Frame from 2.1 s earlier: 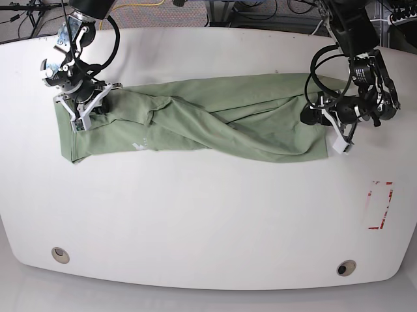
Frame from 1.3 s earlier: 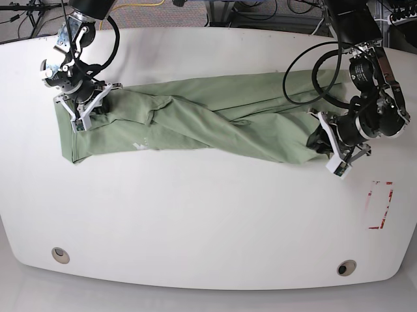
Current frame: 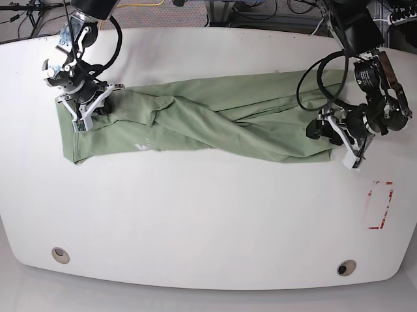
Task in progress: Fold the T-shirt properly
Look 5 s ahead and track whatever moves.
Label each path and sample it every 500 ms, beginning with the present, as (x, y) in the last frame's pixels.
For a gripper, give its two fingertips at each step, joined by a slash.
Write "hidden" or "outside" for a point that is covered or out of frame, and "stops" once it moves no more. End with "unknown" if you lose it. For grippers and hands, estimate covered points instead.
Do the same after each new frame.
robot's left gripper: (330, 146)/(310, 140) (330, 145)/(311, 143) (341, 150)/(322, 150) (330, 151)/(310, 150) (325, 148)/(311, 147) (323, 149)/(320, 149) (323, 140)/(320, 139) (324, 130)/(321, 129) (355, 151)/(331, 150) (348, 151)/(324, 155) (331, 145)/(309, 146)

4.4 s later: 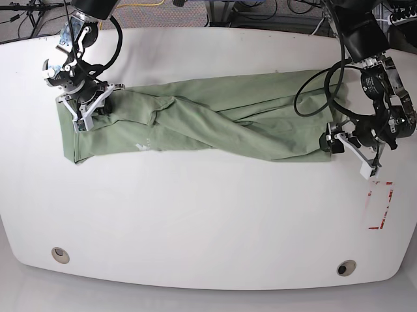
robot's left gripper: (349, 150)/(325, 153) (333, 146)/(309, 147) (317, 142)/(310, 142) (318, 138)/(312, 138) (322, 136)/(317, 136) (319, 137)/(319, 137) (321, 140)/(320, 140) (321, 137)/(320, 137) (324, 113)/(323, 113) (326, 94)/(325, 93) (333, 84)/(333, 84)

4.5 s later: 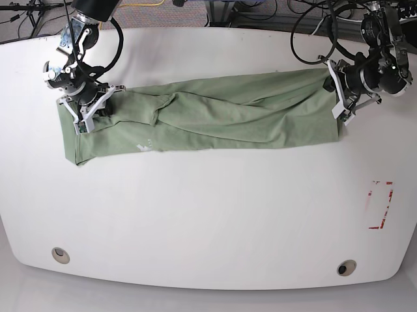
robot's left gripper: (326, 94)/(325, 93) (333, 84)/(333, 84) (343, 86)/(343, 85) (343, 83)/(342, 82) (342, 83)/(342, 82) (347, 88)/(335, 77) (332, 89)/(321, 78) (358, 122)/(338, 109) (369, 116)/(340, 106) (356, 103)/(329, 95) (330, 98)/(313, 92)

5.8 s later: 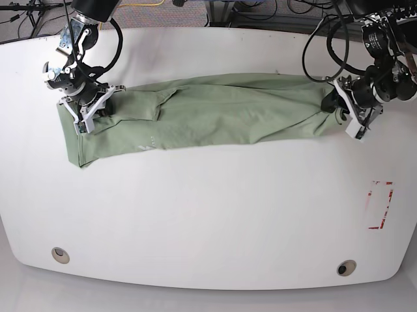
green T-shirt: (199, 114) (186, 116) (169, 117) (160, 117) (158, 117) (158, 117) (158, 117) (158, 117) (158, 118) (160, 120) (161, 121)
robot's left gripper: (325, 114)/(324, 113) (288, 113)/(287, 112) (243, 125)/(242, 124) (202, 124)/(201, 123) (198, 123)/(197, 122) (196, 128)/(189, 119) (176, 138)/(169, 126) (238, 151)/(229, 141) (229, 132)/(224, 126) (197, 145)/(193, 139) (179, 174)/(176, 167)

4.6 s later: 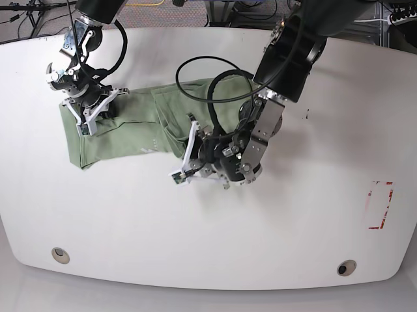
green T-shirt: (160, 121) (162, 121) (163, 121) (165, 123) (176, 130) (191, 136) (192, 136) (190, 137) (188, 138) (186, 138) (177, 141)
robot's left gripper: (189, 157)/(185, 151) (179, 175)/(175, 169) (219, 155)/(215, 150) (242, 123)/(238, 118) (253, 137)/(249, 132) (274, 145)/(270, 140) (274, 144)/(270, 140) (273, 144)/(269, 140) (273, 144)/(269, 140) (260, 143)/(257, 138) (236, 144)/(232, 139)
robot's right gripper: (113, 115)/(110, 115) (112, 116)/(110, 116) (112, 118)/(110, 118) (100, 137)/(97, 137) (82, 153)/(53, 149) (80, 149)/(61, 139) (89, 138)/(75, 126) (122, 146)/(107, 137) (126, 140)/(120, 137) (115, 143)/(113, 143) (125, 151)/(123, 152)

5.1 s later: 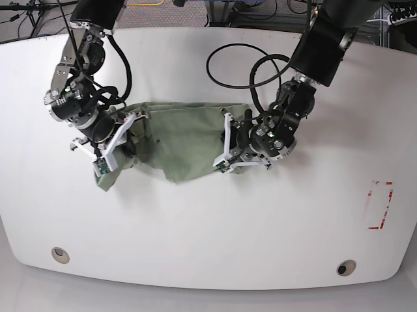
green T-shirt: (175, 141) (164, 150) (173, 149) (182, 147) (200, 152) (204, 154) (205, 155) (205, 155) (206, 155) (216, 155) (235, 154)
robot's left gripper: (228, 143)/(224, 138) (211, 146)/(207, 141) (210, 146)/(206, 141) (214, 150)/(210, 146) (237, 160)/(227, 153) (252, 184)/(232, 172) (334, 207)/(312, 200) (350, 189)/(330, 181) (348, 183)/(328, 175) (345, 175)/(325, 168) (344, 170)/(323, 162)
robot's right gripper: (131, 155)/(129, 156) (163, 170)/(161, 171) (189, 163)/(187, 164) (203, 154)/(182, 166) (207, 157)/(181, 173) (210, 146)/(183, 164) (227, 124)/(206, 150) (216, 127)/(204, 146) (218, 143)/(217, 144) (247, 165)/(246, 166) (278, 141)/(277, 142)

